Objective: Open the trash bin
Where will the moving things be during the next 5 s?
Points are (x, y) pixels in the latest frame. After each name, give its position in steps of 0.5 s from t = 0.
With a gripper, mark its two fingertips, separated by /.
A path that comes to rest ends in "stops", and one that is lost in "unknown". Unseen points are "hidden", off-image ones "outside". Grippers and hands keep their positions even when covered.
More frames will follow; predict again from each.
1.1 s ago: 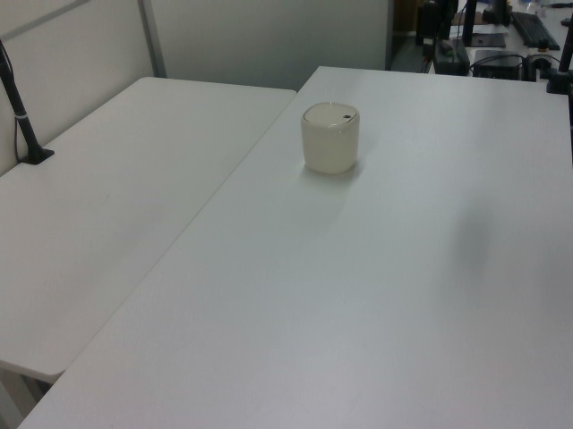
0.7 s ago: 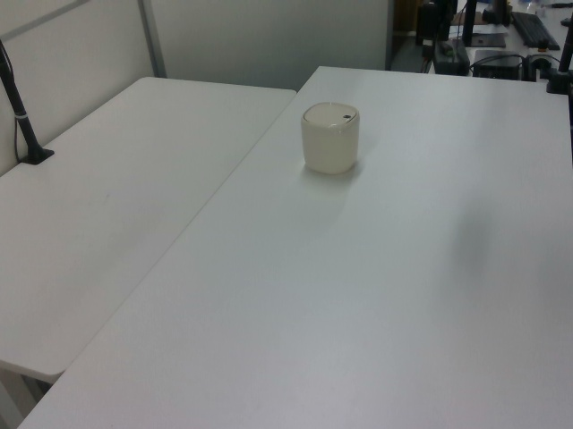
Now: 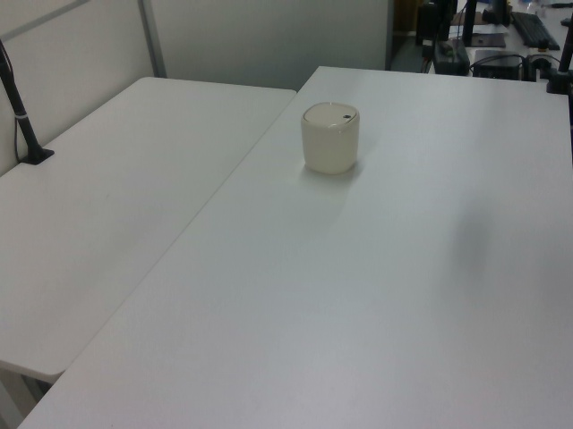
gripper: (441, 41)/(427, 56) (440, 45)/(426, 61) (431, 55)/(423, 64) (370, 75)/(369, 75) (345, 91)/(345, 91) (337, 113)/(337, 113) (337, 111)/(337, 111) (362, 62)/(361, 62) (405, 57)/(389, 61) (424, 64)/(405, 78) (422, 61)/(410, 77)

